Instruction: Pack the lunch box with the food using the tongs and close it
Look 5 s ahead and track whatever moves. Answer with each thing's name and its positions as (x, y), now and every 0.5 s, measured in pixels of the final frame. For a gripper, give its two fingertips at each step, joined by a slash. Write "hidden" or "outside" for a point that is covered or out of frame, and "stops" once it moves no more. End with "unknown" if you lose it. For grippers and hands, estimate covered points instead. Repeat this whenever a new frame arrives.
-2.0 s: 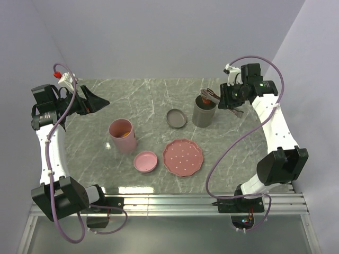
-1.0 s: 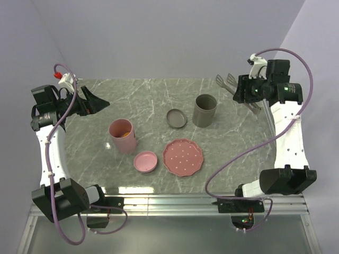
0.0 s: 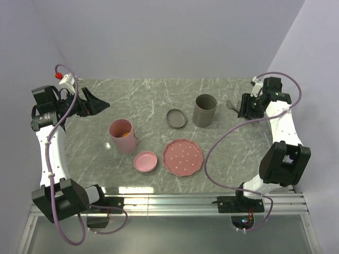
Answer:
metal tongs: (244, 112) (240, 123) (237, 136) stops
pink round lid: (146, 162) (146, 162) (146, 162) (146, 162) (146, 162) (146, 162) (146, 162) (146, 162) (146, 162) (145, 161) (142, 144)
robot's left gripper: (97, 105)/(109, 104) (97, 105)/(109, 104) (97, 106)/(109, 106) (96, 107)/(109, 107) (97, 111)/(110, 113) (101, 117)/(112, 119) (102, 117)/(113, 120) (102, 117)/(113, 120) (102, 117)/(112, 120) (101, 117)/(112, 120) (96, 107)/(109, 108)
robot's right gripper: (239, 116)/(248, 117) (235, 129)/(245, 129) (232, 142)/(246, 141) (233, 141)/(248, 140) (219, 132)/(232, 122) (181, 151)/(184, 134) (161, 173)/(153, 156) (155, 175)/(149, 163) (152, 171)/(150, 167) (148, 174)/(148, 174) (142, 156)/(142, 156)

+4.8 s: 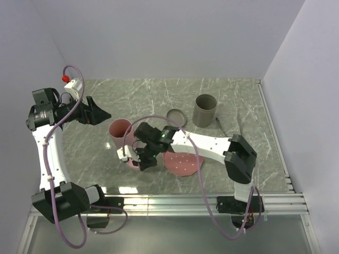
pink round lid: (137, 159) (151, 114) (157, 102) (160, 95) (160, 95) (160, 97) (159, 99) (142, 103) (123, 114) (117, 128) (119, 126)
robot's left gripper: (99, 112)/(110, 115) (95, 101)/(109, 106) (106, 93)/(116, 104) (139, 86)/(144, 94) (150, 87)/(156, 94) (154, 88)/(157, 91) (155, 91)/(155, 91) (144, 95)/(144, 95) (118, 109)/(118, 109) (117, 121)/(117, 121) (119, 120)/(119, 120)
robot's right gripper: (141, 169)/(141, 169) (150, 124)/(150, 124) (159, 93)/(159, 93) (167, 85)/(167, 85) (165, 86)/(165, 86) (164, 87)/(164, 87) (164, 87)/(164, 88) (165, 88)/(159, 97) (166, 95)/(168, 103) stops

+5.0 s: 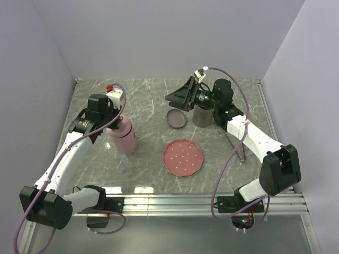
robot's left gripper: (119, 120)/(119, 120) (120, 121)/(120, 121) (120, 121)/(120, 121) (119, 121)/(119, 121) (120, 121)/(120, 121) (121, 122)/(121, 122) (122, 123)/(122, 123) (122, 125)/(122, 125) (118, 125)/(127, 129) (115, 110)/(133, 118) (141, 108)/(153, 119)
robot's right gripper: (166, 97)/(169, 103) (166, 97)/(169, 103) (166, 97)/(169, 103) (166, 97)/(169, 103) (166, 97)/(169, 103) (166, 99)/(169, 105) (166, 100)/(169, 106) (166, 100)/(169, 106) (167, 102)/(171, 106) (169, 101)/(177, 99) (181, 101)/(192, 98)

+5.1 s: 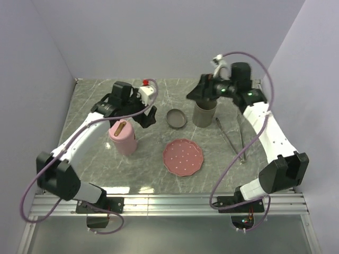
grey round lid: (176, 119) (176, 119) (176, 119) (176, 119) (176, 119) (153, 81) (149, 70) (146, 67) (146, 68) (150, 70) (151, 72)
robot's left gripper: (145, 109)/(156, 121) (169, 112)/(170, 121) (175, 118)/(174, 126) (174, 123)/(173, 130) (173, 128)/(173, 128) (162, 91)/(162, 91) (151, 69)/(151, 69) (143, 66)/(143, 66) (146, 67)/(146, 67) (151, 70)/(151, 70) (152, 70)/(152, 70)
robot's right gripper: (187, 96)/(198, 94) (223, 84)/(231, 88) (226, 84)/(232, 88) (227, 84)/(232, 88) (228, 83)/(233, 88) (232, 73)/(236, 79) (202, 65)/(206, 70) (177, 72)/(178, 80) (165, 77)/(165, 84) (156, 74)/(156, 81) (154, 75)/(154, 81)

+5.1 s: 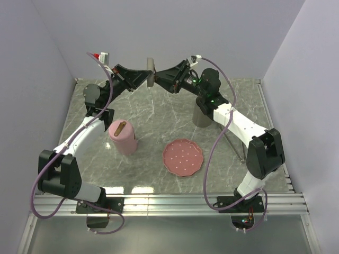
grey round lid: (151, 72) (152, 73) (152, 73) (156, 76) (178, 84) (201, 91) (208, 98) (206, 101) (205, 101) (205, 99) (204, 98)
robot's left gripper: (152, 71)/(152, 71) (152, 71)/(152, 71) (154, 72)/(154, 72) (151, 75)/(153, 75) (142, 79)/(152, 81) (136, 93)/(148, 98) (134, 96)/(147, 101) (134, 97)/(147, 102) stops
robot's right gripper: (155, 73)/(155, 79) (157, 71)/(157, 77) (155, 75)/(155, 77) (160, 78)/(160, 79) (182, 83)/(183, 83) (206, 90)/(207, 90) (210, 98)/(211, 98) (208, 101)/(210, 100) (207, 101)/(208, 101) (207, 100)/(208, 99) (206, 98)/(207, 97)

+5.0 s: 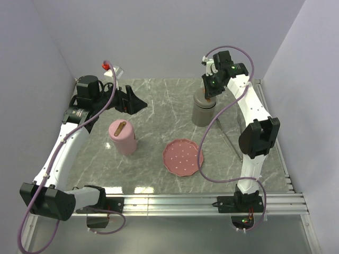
grey round lid: (204, 97) (205, 99) (205, 100) (204, 101) (203, 102) (203, 102) (203, 102) (202, 103) (190, 110) (183, 115) (183, 115)
grey cylindrical container: (203, 110) (203, 110) (203, 110) (203, 110) (202, 111) (202, 111) (202, 111) (201, 111) (190, 118) (183, 122) (182, 123)
robot's left gripper: (134, 99)/(147, 104) (134, 100)/(147, 105) (134, 102)/(147, 106) (134, 102)/(146, 107) (133, 102)/(146, 107) (133, 102)/(146, 106) (130, 100)/(143, 103) (127, 97)/(139, 98) (125, 98)/(136, 98) (122, 99)/(134, 98) (122, 101)/(132, 99)
robot's right gripper: (206, 98)/(207, 97) (207, 99)/(208, 98) (206, 100)/(207, 100) (205, 103)/(207, 102) (204, 102)/(207, 102) (211, 90)/(220, 91) (222, 91)/(228, 100) (215, 94)/(219, 104) (192, 104)/(197, 114) (188, 103)/(193, 112) (201, 115)/(205, 119)

